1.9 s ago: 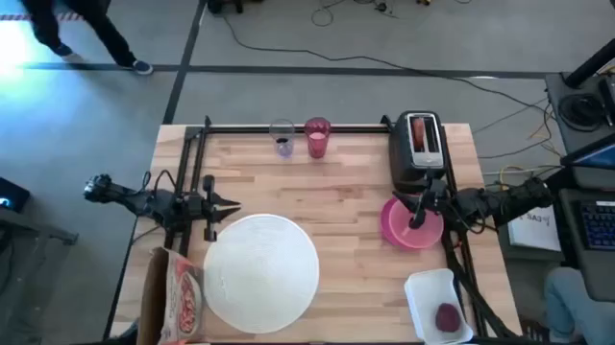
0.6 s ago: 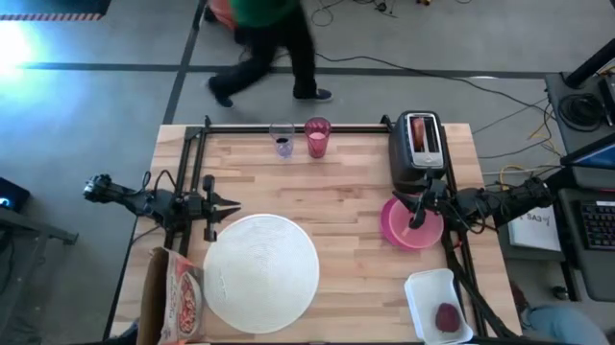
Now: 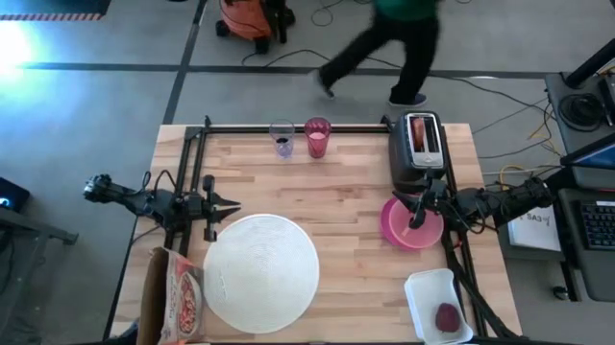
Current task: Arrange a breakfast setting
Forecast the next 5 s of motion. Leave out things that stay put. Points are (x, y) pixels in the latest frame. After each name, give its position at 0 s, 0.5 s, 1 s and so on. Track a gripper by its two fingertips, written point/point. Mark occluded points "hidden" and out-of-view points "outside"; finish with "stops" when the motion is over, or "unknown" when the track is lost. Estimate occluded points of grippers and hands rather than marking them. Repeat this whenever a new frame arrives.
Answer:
orange vacuum cleaner: (252, 11) (252, 11) (252, 11) (257, 12) (277, 21) (303, 29) (344, 41) (412, 48) (451, 50) (457, 50) (503, 32)
robot's left gripper: (241, 205)/(241, 208) (241, 205)/(241, 208) (241, 205)/(241, 208) (241, 205)/(241, 208) (241, 205)/(241, 208) (241, 205)/(241, 208) (241, 205)/(241, 208) (241, 205)/(241, 208) (241, 205)/(241, 208) (241, 205)/(241, 208) (232, 183)/(233, 185)

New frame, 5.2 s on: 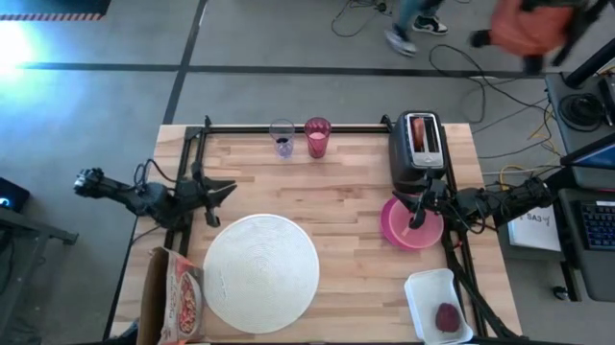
round white placemat: (261, 273) (261, 273) (261, 273) (261, 273) (268, 270) (286, 258) (305, 238) (313, 224) stops
orange vacuum cleaner: (533, 20) (584, 29) (572, 34) (564, 38) stops
robot's left gripper: (237, 183)/(237, 185) (252, 196)/(253, 198) (264, 225)/(265, 228) (265, 244)/(266, 246) (269, 253)/(270, 255) (293, 237)/(294, 238) (311, 219)/(312, 221) (318, 205)/(319, 207) (327, 197)/(330, 202) (295, 201)/(300, 210) (268, 212)/(277, 223)

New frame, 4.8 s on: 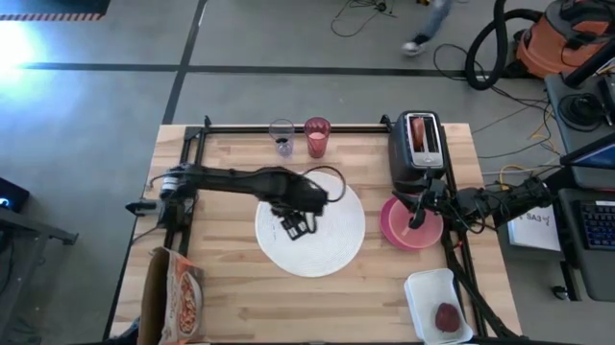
cereal box: (172, 302) (172, 302) (172, 302) (172, 302) (173, 302) (171, 302) (183, 281) (201, 255) (208, 228) (211, 202) (209, 183)
robot's left gripper: (282, 205)/(288, 217) (247, 226)/(258, 233) (197, 272)/(211, 277) (161, 290)/(176, 296) (170, 281)/(184, 286) (181, 280)/(181, 280) (200, 263)/(200, 263) (223, 226)/(223, 226) (232, 191)/(232, 191) (231, 164)/(231, 164) (234, 148)/(234, 148)

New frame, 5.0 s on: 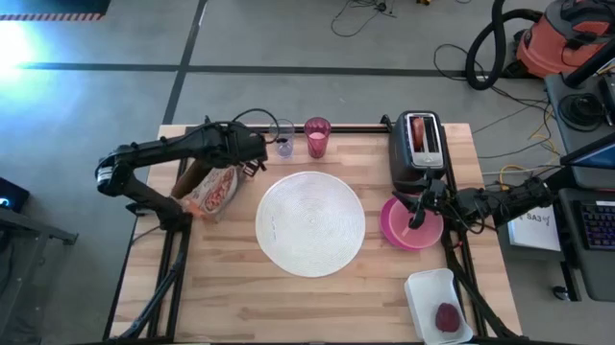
cereal box: (209, 183) (210, 179) (207, 174) (204, 170) stops
robot's left gripper: (234, 148)/(234, 148) (232, 138)/(235, 140) (235, 141)/(246, 146) (237, 164)/(250, 169) (236, 185)/(249, 190) (224, 218)/(238, 222) (208, 233)/(222, 232) (199, 228)/(213, 226) (201, 218)/(214, 216) (211, 212)/(224, 209) (220, 207)/(233, 204)

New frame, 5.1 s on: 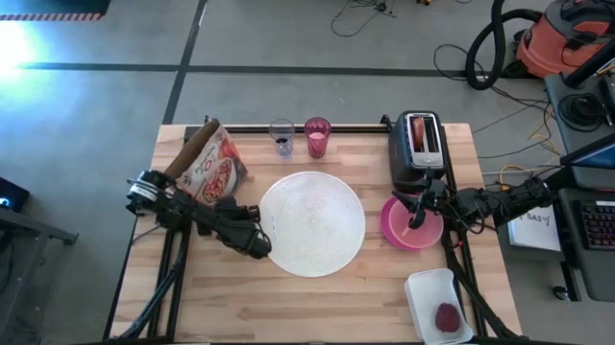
cereal box: (206, 170) (206, 170) (206, 170) (206, 170) (206, 170) (206, 170) (210, 170) (203, 158) (203, 149) (205, 142) (207, 136)
robot's left gripper: (222, 209)/(235, 207) (224, 205)/(238, 204) (231, 163)/(245, 167) (217, 124)/(231, 128) (218, 125)/(231, 129) (221, 137)/(232, 141) (229, 144)/(230, 145) (220, 129)/(220, 129) (219, 112)/(219, 112) (221, 100)/(221, 100) (223, 98)/(223, 98)

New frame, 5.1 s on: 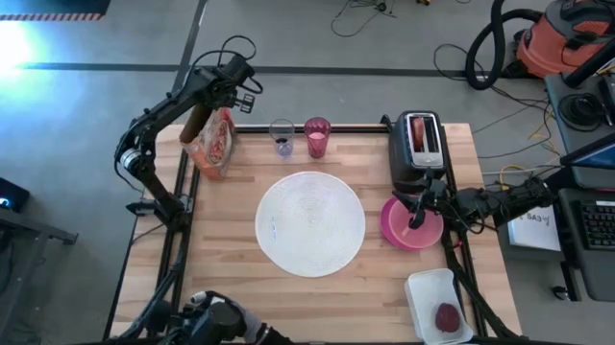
robot's left gripper: (224, 97)/(224, 97) (219, 99)/(224, 101) (221, 106)/(222, 106) (212, 106)/(212, 106) (214, 107)/(214, 107) (211, 105)/(213, 106) (210, 100)/(213, 101) (215, 93)/(218, 94) (250, 136)/(253, 138) (281, 190)/(283, 192) (311, 223)/(312, 226)

